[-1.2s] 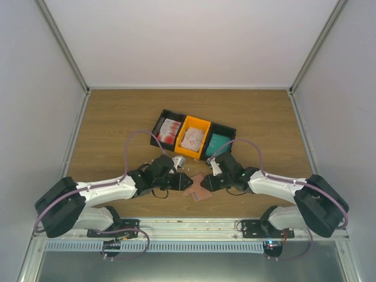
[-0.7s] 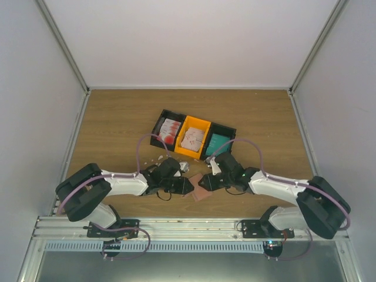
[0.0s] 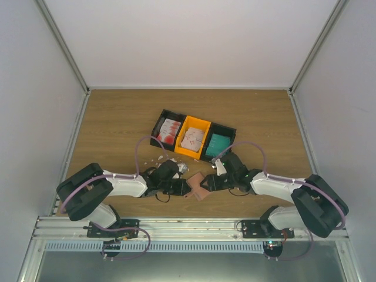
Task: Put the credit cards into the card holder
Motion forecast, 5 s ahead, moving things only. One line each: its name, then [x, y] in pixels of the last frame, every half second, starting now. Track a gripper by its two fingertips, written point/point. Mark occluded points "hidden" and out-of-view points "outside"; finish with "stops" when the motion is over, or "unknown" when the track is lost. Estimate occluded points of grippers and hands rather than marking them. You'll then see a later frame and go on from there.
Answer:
pinkish-brown leather card holder: [199, 186] [199, 186] [198, 187] [201, 182] [209, 171] [210, 171] [205, 178] [201, 186] stops
robot's left gripper: [189, 190]/[190, 190] [190, 185]/[194, 185] [187, 185]/[194, 185] [188, 186]/[190, 186] [182, 180]/[190, 180] [169, 157]/[180, 156] [156, 152]/[168, 150] [155, 153]/[167, 151] [169, 178]/[180, 176] [178, 185]/[188, 183] [179, 186]/[189, 185]
robot's right gripper: [201, 184]/[209, 183] [200, 184]/[208, 183] [199, 187]/[206, 186] [198, 187]/[203, 187] [204, 175]/[205, 175] [223, 170]/[225, 169] [203, 184]/[207, 182] [178, 186]/[190, 181] [214, 175]/[222, 174] [213, 176]/[218, 176] [214, 179]/[217, 179]

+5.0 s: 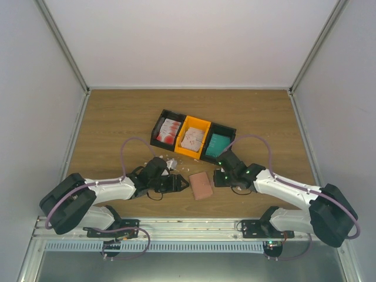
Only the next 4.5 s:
robot's left gripper: [179, 186]/[189, 185] [181, 187]/[190, 185] [186, 184]/[193, 184] [188, 184]/[194, 183] stops
robot's right gripper: [215, 179]/[216, 179] [212, 179]/[212, 179] [206, 179]/[207, 179] [203, 179]/[204, 179] [202, 181]/[203, 181] [201, 181]/[202, 181] [201, 182]/[201, 182] [200, 183]/[201, 183] [199, 188]/[200, 188] [198, 183]/[203, 183]

